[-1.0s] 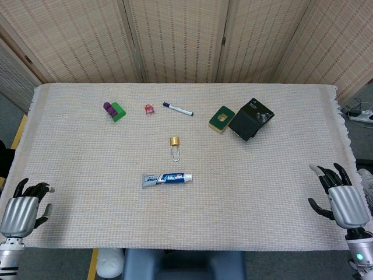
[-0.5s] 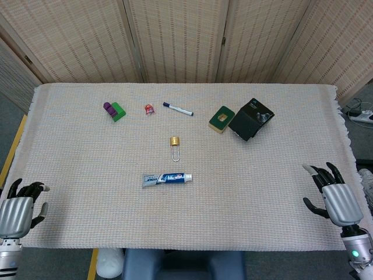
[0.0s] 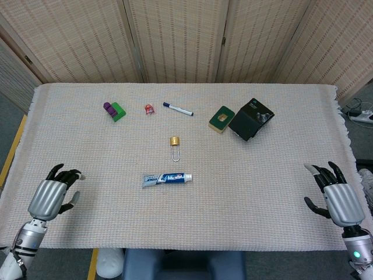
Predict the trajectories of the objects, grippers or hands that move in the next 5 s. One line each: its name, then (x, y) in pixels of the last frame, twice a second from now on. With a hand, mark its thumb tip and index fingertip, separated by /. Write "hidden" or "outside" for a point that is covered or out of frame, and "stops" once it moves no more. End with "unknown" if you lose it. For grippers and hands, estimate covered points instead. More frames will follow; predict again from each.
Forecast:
blue and white toothpaste tube: (167, 179) (167, 179) (167, 179) (166, 180) (166, 180) (166, 180) (166, 182) (163, 178) (170, 189) (178, 183) (180, 185)
left hand: (78, 192)/(85, 178) (127, 185)/(136, 167) (142, 188)/(156, 166) (143, 186)/(156, 165) (147, 185)/(158, 165) (158, 188)/(168, 171) (163, 188)/(171, 173) (159, 186)/(165, 171) (167, 194)/(173, 180) (176, 189)/(182, 174) (178, 190)/(184, 176)
right hand: (305, 198)/(304, 164) (305, 199)/(304, 166) (307, 199)/(307, 166) (309, 199)/(310, 166) (309, 200)/(310, 166) (310, 200)/(311, 167) (310, 201)/(311, 167) (302, 198)/(301, 165) (256, 194)/(247, 163) (223, 194)/(207, 165) (212, 191)/(196, 163)

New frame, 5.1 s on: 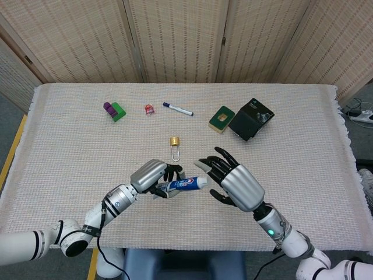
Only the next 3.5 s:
blue and white toothpaste tube: (180, 185) (180, 187) (180, 188) (179, 188) (177, 190) (172, 188) (161, 182) (154, 183)
left hand: (178, 191)/(184, 176) (179, 192)/(185, 178) (178, 194)/(184, 178) (178, 194)/(183, 179) (176, 195)/(183, 181) (171, 194)/(178, 180) (160, 187)/(165, 174) (150, 188)/(158, 174)
right hand: (210, 191)/(194, 163) (207, 190)/(190, 162) (206, 189)/(189, 160) (206, 187)/(190, 159) (205, 185)/(188, 158) (210, 183)/(193, 156) (226, 181)/(212, 153) (255, 179)/(246, 149)

